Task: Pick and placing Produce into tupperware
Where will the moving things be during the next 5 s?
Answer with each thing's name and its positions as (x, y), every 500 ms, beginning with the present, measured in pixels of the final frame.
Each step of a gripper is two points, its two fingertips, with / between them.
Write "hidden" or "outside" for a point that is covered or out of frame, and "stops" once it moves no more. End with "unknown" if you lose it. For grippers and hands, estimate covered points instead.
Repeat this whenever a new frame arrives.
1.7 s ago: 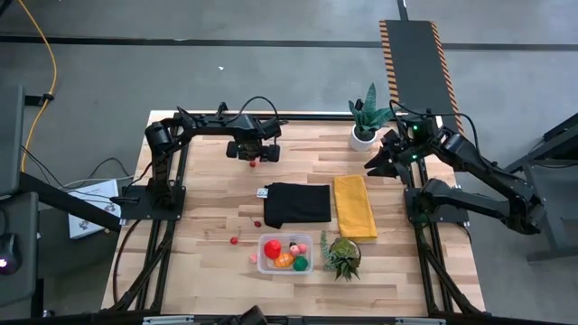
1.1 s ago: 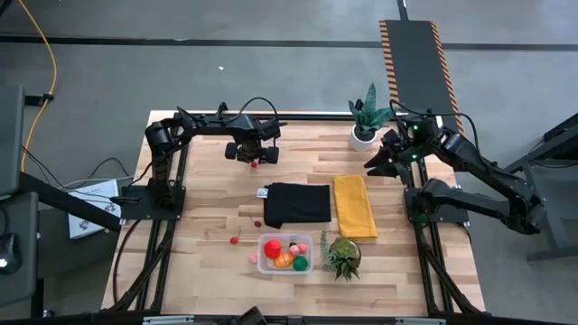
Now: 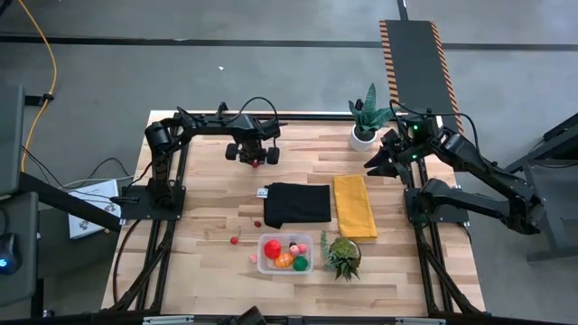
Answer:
crimson cherry: (256, 163) (259, 168) (273, 161) hidden hidden hidden hidden hidden hidden hidden hidden
robot's left gripper: (252, 165)/(257, 165) (254, 172)/(259, 173) (269, 164)/(273, 165) (297, 149)/(299, 152) (291, 179)/(292, 184) (285, 218)/(287, 224) (284, 240)/(290, 244) (283, 249)/(289, 252) (286, 255)/(292, 258) (286, 253)/(292, 257) (286, 243)/(296, 249)

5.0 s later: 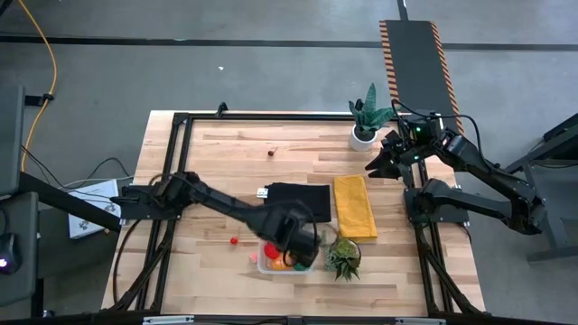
robot's left gripper: (286, 243)/(296, 249) (289, 190)/(296, 196) (280, 148)/(286, 154) (267, 131)/(272, 136) (265, 141)/(269, 146) (269, 146)/(273, 150) stops
robot's right gripper: (368, 175)/(365, 169) (367, 174)/(364, 168) (366, 172)/(364, 166) (361, 159)/(361, 154) (360, 153)/(361, 148) (356, 151)/(357, 147) stops

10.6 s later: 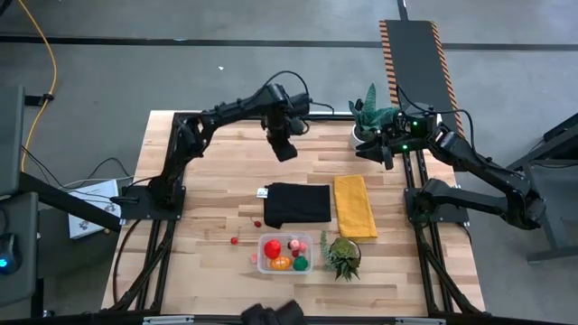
robot's left gripper: (279, 155)/(280, 158) (285, 190)/(286, 193) (280, 225)/(281, 229) (282, 247)/(283, 252) (283, 247)/(285, 251) (280, 250)/(284, 260) (277, 230)/(281, 239) (243, 185)/(249, 193) (210, 211)/(216, 217) (192, 226)/(199, 230) (214, 234)/(221, 239)
robot's right gripper: (355, 154)/(355, 149) (360, 162)/(358, 157) (368, 172)/(363, 167) (365, 169)/(361, 164) (363, 162)/(360, 158) (365, 160)/(362, 156) (364, 159)/(362, 154) (366, 162)/(362, 157) (359, 149)/(359, 145) (359, 138)/(360, 136) (359, 142)/(361, 139)

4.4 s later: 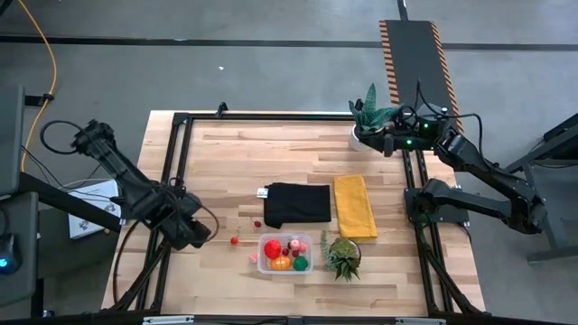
robot's left gripper: (194, 225)/(200, 230) (212, 232)/(218, 235) (221, 240)/(227, 246) (220, 233)/(227, 240) (218, 235)/(225, 242) (224, 244)/(230, 253) (225, 242)/(232, 251) (229, 233)/(236, 242) stops

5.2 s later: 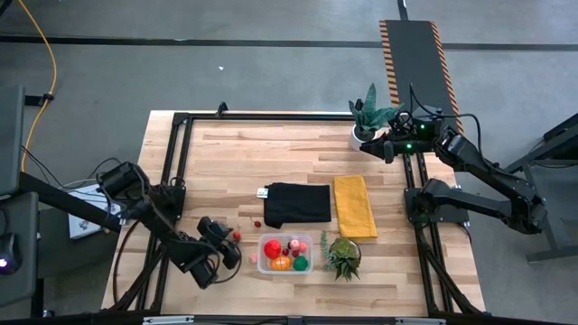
bright red cherry: (237, 235) (237, 234) (237, 234) (237, 234) (237, 236) (237, 231) (239, 229) (252, 226) (268, 232) (287, 243) (305, 255)
robot's left gripper: (234, 230)/(241, 238) (237, 230)/(243, 238) (237, 230)/(243, 238) (238, 232)/(242, 237) (237, 234)/(241, 238) (239, 229)/(242, 234) (241, 227)/(244, 232) (259, 223)/(261, 230) (271, 220)/(271, 228) (281, 227)/(281, 231) (272, 229)/(272, 232)

